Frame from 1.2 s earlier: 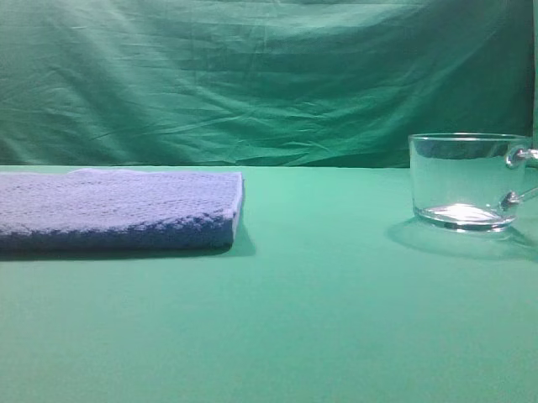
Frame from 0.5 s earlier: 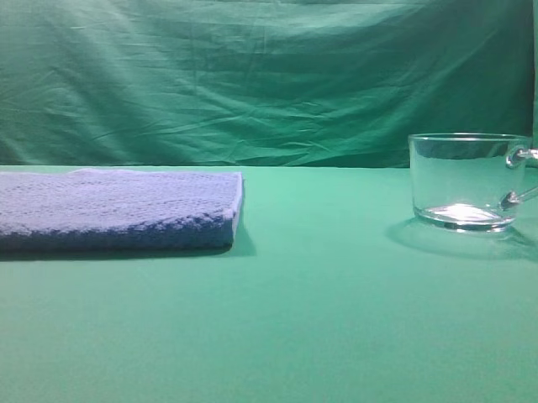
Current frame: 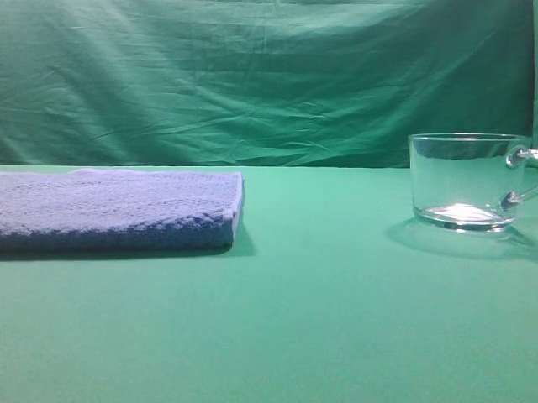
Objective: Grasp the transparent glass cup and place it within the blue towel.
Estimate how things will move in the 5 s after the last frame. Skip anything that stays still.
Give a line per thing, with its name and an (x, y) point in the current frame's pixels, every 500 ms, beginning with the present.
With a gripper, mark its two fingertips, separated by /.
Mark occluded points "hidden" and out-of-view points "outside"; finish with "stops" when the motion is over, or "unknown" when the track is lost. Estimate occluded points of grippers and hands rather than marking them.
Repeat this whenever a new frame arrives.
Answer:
transparent glass cup: (469, 181) (469, 181) (469, 181) (469, 181) (469, 181) (468, 181) (371, 132) (249, 71) (156, 138) (142, 154) (143, 154)
black robot gripper: outside outside outside outside (526, 118)/(536, 119) (507, 181)/(532, 171) (402, 140)/(426, 134) (277, 68)/(294, 70) (181, 139)/(196, 137) (151, 136)/(197, 131) outside

